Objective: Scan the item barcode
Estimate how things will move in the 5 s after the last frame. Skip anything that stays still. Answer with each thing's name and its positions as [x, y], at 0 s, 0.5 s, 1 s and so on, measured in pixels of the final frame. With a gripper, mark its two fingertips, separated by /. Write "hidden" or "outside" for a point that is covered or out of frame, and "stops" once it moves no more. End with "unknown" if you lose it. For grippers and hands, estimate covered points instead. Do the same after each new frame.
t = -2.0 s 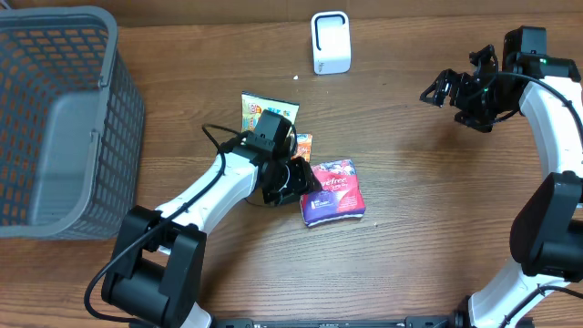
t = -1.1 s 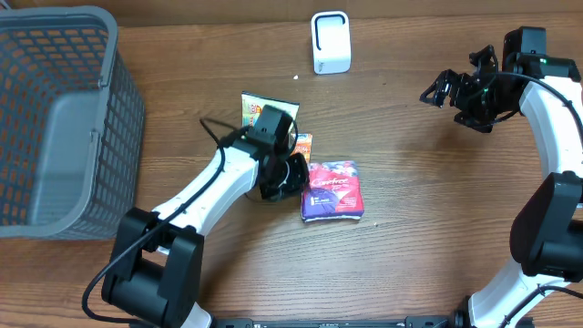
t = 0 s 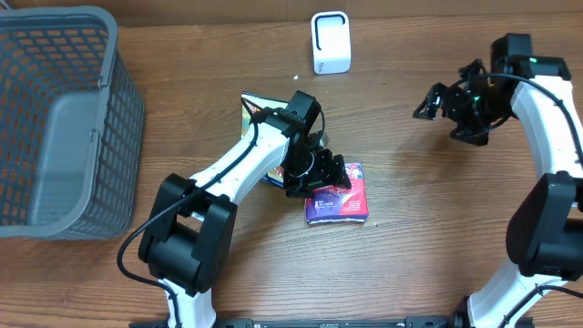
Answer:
purple and pink Carefree pack: [336, 193] [339, 193] [339, 193] [340, 192] [382, 178] [410, 176] [410, 186] [383, 187] [360, 188] [352, 190] [350, 190]
robot's left gripper: [315, 196]/[347, 188] [313, 192]/[331, 187] [287, 161]/[316, 152] [270, 159]/[301, 149] [269, 159]/[302, 149] [269, 157]/[303, 147] [269, 157]/[302, 147] [268, 157]/[301, 147] [265, 158]/[301, 148] stops
robot's right gripper: [411, 120]/[446, 137] [402, 139]/[430, 152] [355, 176]/[376, 183] [350, 189]/[354, 192] [394, 172]/[394, 172] [443, 167]/[443, 167] [412, 174]/[416, 174] [350, 171]/[391, 168] [409, 129]/[449, 136] [373, 156]/[399, 162] [365, 176]/[379, 182]

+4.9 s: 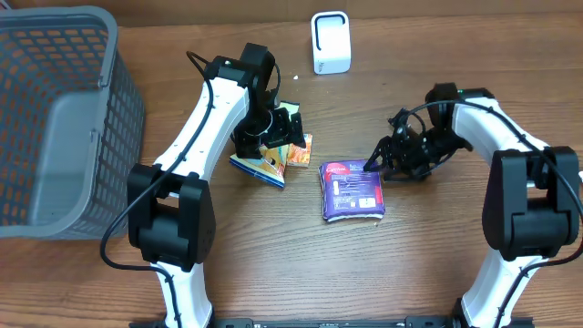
purple and pink Carefree pack: [352, 190] [344, 190] [339, 186] [341, 118] [336, 86] [358, 46] [364, 21] [365, 10] [409, 18] [463, 31] [460, 55]
robot's left gripper: [263, 157]/[301, 146] [263, 157]/[301, 147] [262, 158]/[301, 147] [262, 158]/[301, 148] [260, 158]/[299, 148] [245, 158]/[286, 146] stops
robot's right gripper: [364, 173]/[382, 180] [359, 168]/[369, 173] [352, 178]/[353, 178] [357, 107]/[358, 108] [355, 79]/[357, 80] [378, 41]/[379, 42] outside [353, 5]/[354, 4] [391, 3]/[392, 3] [468, 25]/[469, 25] [448, 53]/[455, 52]

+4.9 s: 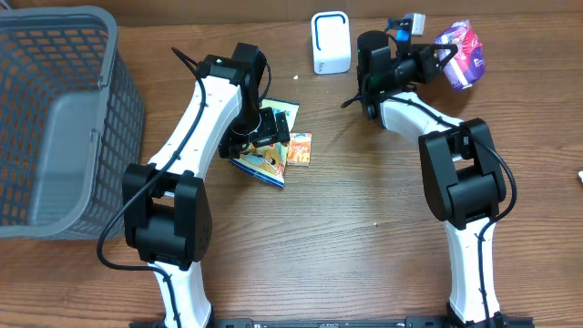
purple and pink Carefree pack: [460, 55] [458, 56] [458, 53] [448, 54] [438, 56] [404, 50] [404, 50] [407, 49] [432, 26] [358, 26] [332, 19]
robot's right gripper: [450, 53]/[454, 53] [453, 51]/[473, 50] [471, 70]/[514, 64] [535, 27]/[568, 52] [426, 55]/[445, 73] [431, 29]/[462, 46] [401, 43]/[429, 59] [418, 59]/[422, 61] [446, 30]/[446, 31] [366, 33]/[366, 33] [350, 22]/[350, 22]

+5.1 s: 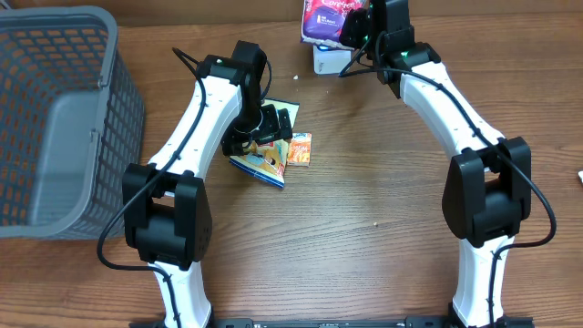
purple and pink Carefree pack: [332, 17] [334, 24] [456, 7] [513, 62] [562, 115] [572, 126] stops
yellow bag with blue edges: [266, 139] [266, 139] [266, 139] [266, 139] [266, 139] [266, 139] [268, 139] [264, 138] [252, 144] [240, 161] [241, 162]
robot's left gripper: [245, 153]/[286, 141] [245, 154]/[286, 142] [245, 154]/[286, 142] [246, 152]/[287, 140] [245, 154]/[286, 142] [212, 139]/[254, 123] [242, 172]/[280, 159] [260, 166]/[260, 166] [232, 132]/[232, 132] [234, 126]/[280, 126] [200, 130]/[246, 115]
robot's right gripper: [350, 21]/[350, 21] [351, 27]/[351, 27] [481, 15]/[481, 15] outside outside outside [536, 27]/[551, 69] [508, 38]/[533, 74] [518, 51]/[549, 86] [489, 64]/[520, 94] [331, 130]/[345, 135]

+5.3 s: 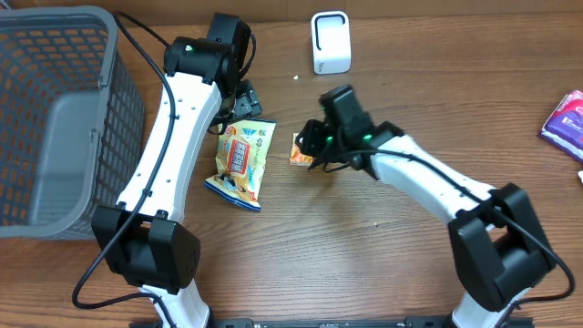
small orange packet: [302, 149] [305, 149] [316, 146] [327, 144] [348, 110] [355, 98] [352, 88] [340, 61] [337, 34] hidden [343, 15]
robot's right gripper: [296, 144]/[309, 147] [305, 156]/[319, 160] [326, 138]/[341, 143] [334, 147]/[338, 149] [350, 114]/[350, 114] [360, 100]/[360, 100] [360, 97]/[360, 97] [374, 41]/[374, 41] [354, 15]/[355, 15] [331, 31]/[331, 31] [348, 24]/[348, 24]

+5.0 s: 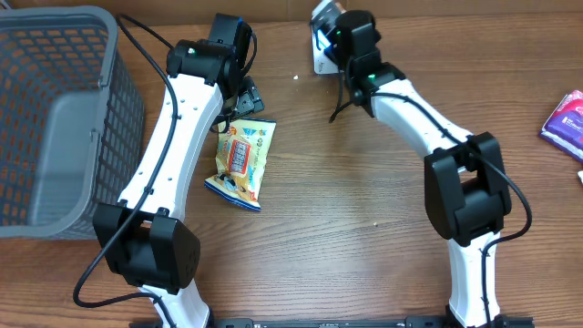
yellow bag with blue edges: [241, 163] [241, 163] [241, 163] [241, 163] [241, 163] [249, 170] [266, 188] [284, 207] [291, 212] [296, 211] [301, 210]
robot's left gripper: [200, 126]/[244, 108] [200, 126]/[244, 108] [200, 126]/[244, 108] [200, 126]/[244, 108] [208, 130]/[251, 111] [227, 186]/[261, 172] [299, 208]/[319, 210] [278, 172]/[285, 172] [303, 208]/[303, 208] [322, 180]/[322, 180] [275, 185]/[275, 185]
robot's right gripper: [348, 24]/[348, 24] [504, 39]/[504, 39] outside outside [471, 45]/[496, 78] [429, 55]/[464, 80] [429, 55]/[465, 80] [429, 58]/[464, 84] [429, 63]/[464, 89] [415, 131]/[421, 136] [332, 184]/[336, 186]

